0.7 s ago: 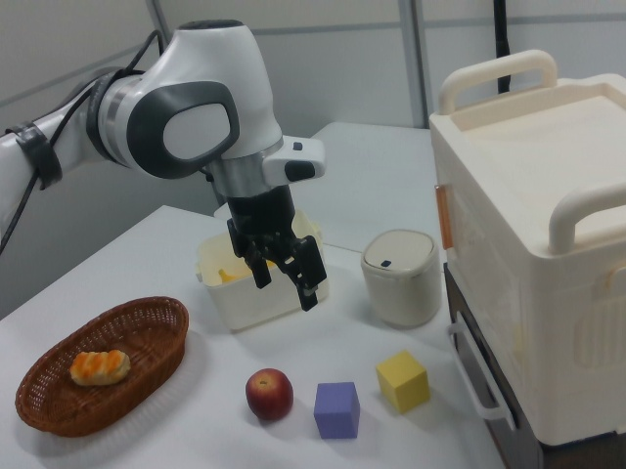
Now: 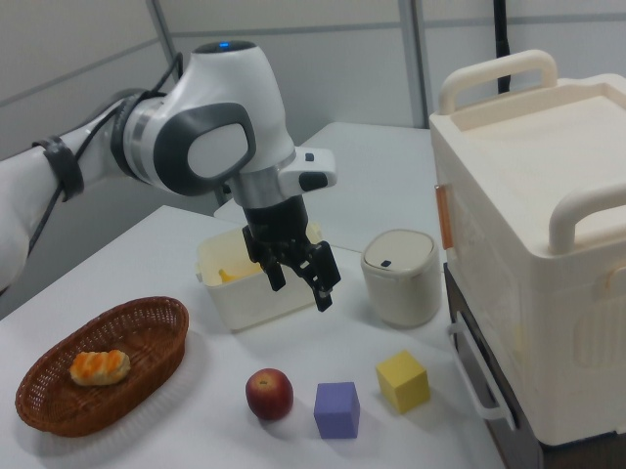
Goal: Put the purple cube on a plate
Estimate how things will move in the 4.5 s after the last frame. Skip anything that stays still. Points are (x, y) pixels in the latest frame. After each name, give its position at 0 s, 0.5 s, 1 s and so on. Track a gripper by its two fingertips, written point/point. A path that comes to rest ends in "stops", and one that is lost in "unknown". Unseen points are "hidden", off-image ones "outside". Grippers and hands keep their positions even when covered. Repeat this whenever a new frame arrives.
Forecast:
gripper: (324, 307)/(282, 289) (332, 342)/(286, 329) (339, 398)/(288, 392) (355, 409)/(305, 405) (357, 410)/(326, 408) (415, 455)/(378, 450) outside outside (398, 418)/(336, 402) (300, 324)/(258, 309)

